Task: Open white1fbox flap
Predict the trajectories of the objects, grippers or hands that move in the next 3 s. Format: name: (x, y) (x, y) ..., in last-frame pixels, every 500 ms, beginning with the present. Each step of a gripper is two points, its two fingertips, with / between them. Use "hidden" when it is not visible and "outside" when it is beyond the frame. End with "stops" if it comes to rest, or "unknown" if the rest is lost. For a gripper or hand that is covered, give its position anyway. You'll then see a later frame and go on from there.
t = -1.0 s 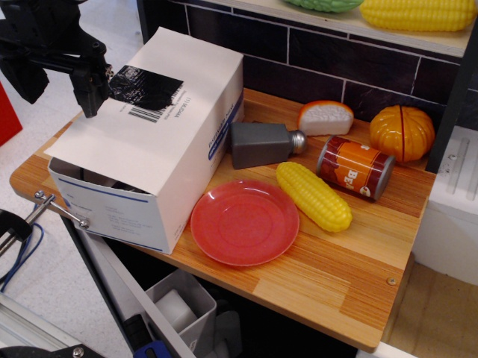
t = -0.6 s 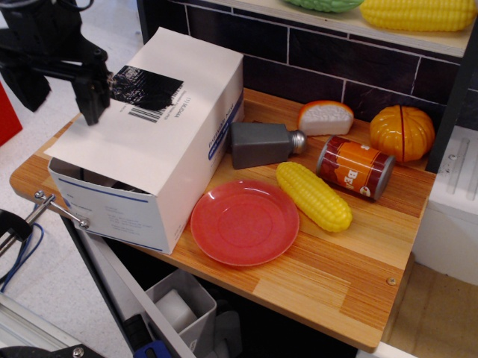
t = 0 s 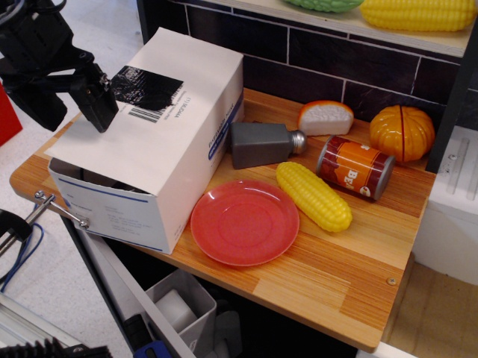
white box flap: (149, 112) (150, 111) (155, 104) (176, 104) (196, 104) (217, 111) (243, 123)
black gripper: (54, 131)/(102, 132) (67, 133)/(116, 134) (75, 120)/(134, 125) (125, 93)/(187, 104) (174, 66)/(240, 83) (209, 93)/(279, 110) (247, 131)/(323, 148)

